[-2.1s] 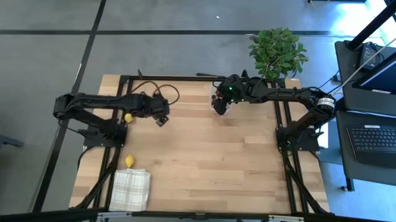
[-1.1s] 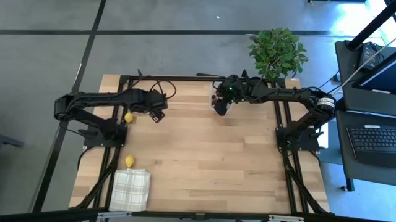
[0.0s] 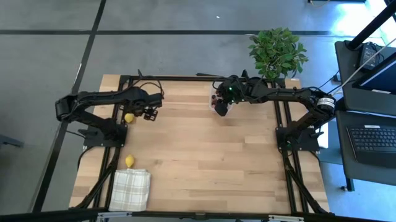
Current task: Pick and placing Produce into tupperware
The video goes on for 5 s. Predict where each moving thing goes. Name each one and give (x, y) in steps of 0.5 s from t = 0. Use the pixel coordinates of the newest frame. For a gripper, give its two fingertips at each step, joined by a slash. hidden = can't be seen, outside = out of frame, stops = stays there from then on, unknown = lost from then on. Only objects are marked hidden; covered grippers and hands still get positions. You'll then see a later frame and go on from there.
yellow lemon: (129, 117) (129, 117) (129, 117) (129, 117) (138, 114) (146, 111) (163, 106) (192, 101) (194, 107) stops
robot's left gripper: (133, 112)/(144, 116) (126, 113)/(138, 116) (125, 115)/(137, 116) (124, 116)/(135, 117) (125, 116)/(135, 118) (129, 115)/(136, 118) (168, 100)/(173, 103) (195, 98)/(195, 104) (197, 105)/(196, 112) stops
robot's right gripper: (214, 102)/(217, 96) (214, 102)/(217, 96) (214, 102)/(217, 96) (214, 102)/(217, 96) (214, 102)/(217, 96) (214, 103)/(217, 97) (214, 104)/(217, 98) (208, 109)/(209, 101) (200, 110)/(201, 102) (199, 115)/(198, 107) (198, 113)/(198, 105)

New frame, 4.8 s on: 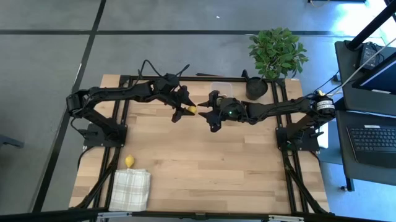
yellow lemon: (192, 109) (192, 110) (193, 109) (196, 110) (199, 111) (199, 113) (199, 113) (199, 113) (200, 112) (201, 112) (210, 97)
robot's left gripper: (196, 107)/(194, 114) (195, 107)/(194, 114) (196, 106)/(195, 113) (199, 107)/(198, 114) (201, 107)/(201, 113) (202, 109)/(201, 115) (203, 110)/(201, 117) (203, 110)/(201, 117) (203, 107)/(202, 114) (202, 108)/(200, 118) (191, 101)/(193, 110)
robot's right gripper: (198, 113)/(198, 105) (198, 115)/(197, 104) (198, 118)/(197, 101) (195, 124)/(193, 108) (195, 126)/(192, 110) (195, 121)/(193, 111) (195, 121)/(194, 110) (194, 120)/(194, 111) (195, 117)/(195, 109) (196, 116)/(196, 107) (205, 101)/(206, 93)

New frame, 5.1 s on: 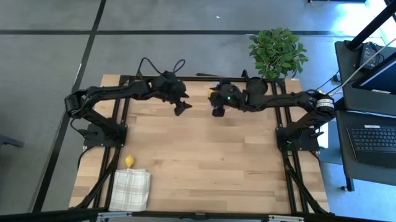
yellow lemon: (212, 93) hidden hidden hidden hidden hidden hidden hidden hidden (222, 97) (222, 97)
robot's left gripper: (189, 98)/(192, 107) (187, 95)/(190, 104) (188, 97)/(191, 106) (188, 98)/(191, 107) (188, 98)/(191, 107) (188, 98)/(191, 107) (188, 98)/(191, 107) (188, 98)/(191, 107) (186, 100)/(189, 109) (170, 110)/(173, 120) (159, 110)/(165, 118)
robot's right gripper: (207, 98)/(209, 90) (214, 97)/(216, 89) (215, 103)/(217, 96) (215, 103)/(217, 96) (215, 103)/(217, 95) (215, 103)/(217, 95) (215, 103)/(217, 95) (215, 103)/(217, 95) (214, 100)/(217, 92) (228, 110)/(231, 102) (221, 120)/(223, 111)

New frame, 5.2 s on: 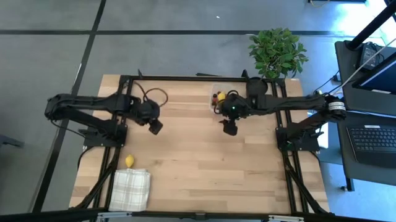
yellow lemon: (129, 161) hidden hidden hidden hidden hidden hidden hidden hidden hidden (162, 133)
robot's left gripper: (149, 118)/(158, 125) (141, 141)/(152, 145) (127, 155)/(139, 157) (126, 159)/(138, 161) (124, 160)/(136, 161) (125, 160)/(137, 161) (125, 160)/(137, 162) (125, 160)/(137, 162) (126, 160)/(134, 162) (132, 155)/(139, 158) (159, 128)/(164, 134)
robot's right gripper: (220, 123)/(221, 113) (218, 125)/(219, 115) (215, 124)/(217, 115) (214, 124)/(215, 114) (213, 123)/(215, 114) (213, 123)/(215, 114) (213, 123)/(215, 114) (213, 123)/(214, 114) (213, 123)/(214, 114) (213, 123)/(214, 114) (205, 118)/(208, 108)

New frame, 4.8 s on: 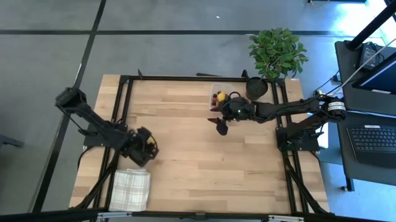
yellow lemon: (150, 141) (174, 124) (187, 116) (192, 113) (193, 112) (194, 110) (200, 110) (205, 109) stops
robot's left gripper: (148, 140)/(154, 145) (176, 118)/(179, 126) (189, 110)/(192, 119) (195, 108)/(197, 116) (197, 109)/(199, 118) (196, 104)/(199, 113) (199, 104)/(201, 112) (208, 106)/(210, 114) stops
robot's right gripper: (208, 120)/(211, 111) (202, 116)/(205, 107) (202, 114)/(205, 107) (202, 114)/(204, 105) (199, 115)/(203, 106) (198, 115)/(202, 105) (198, 114)/(202, 104) (198, 114)/(202, 104) (198, 115)/(202, 106) stops

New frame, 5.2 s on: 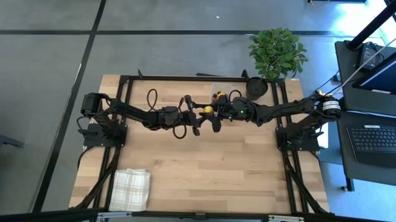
yellow lemon: (208, 110) (211, 102) hidden hidden hidden hidden (222, 109) stops
robot's left gripper: (209, 105)/(211, 115) (206, 104)/(209, 114) (202, 104)/(205, 114) (202, 104)/(205, 114) (202, 104)/(205, 114) (195, 98)/(199, 108) (175, 86)/(180, 95) (161, 90)/(166, 98) (155, 94)/(160, 102) (153, 94)/(157, 101) (150, 95)/(154, 102)
robot's right gripper: (199, 113)/(201, 107) (202, 107)/(205, 101) (213, 98)/(217, 94) (213, 101)/(217, 97) (213, 102)/(218, 98) (213, 98)/(219, 92) (236, 88)/(241, 81) (244, 96)/(249, 88) (249, 101)/(254, 94) (253, 103)/(257, 97) (254, 102)/(259, 96)

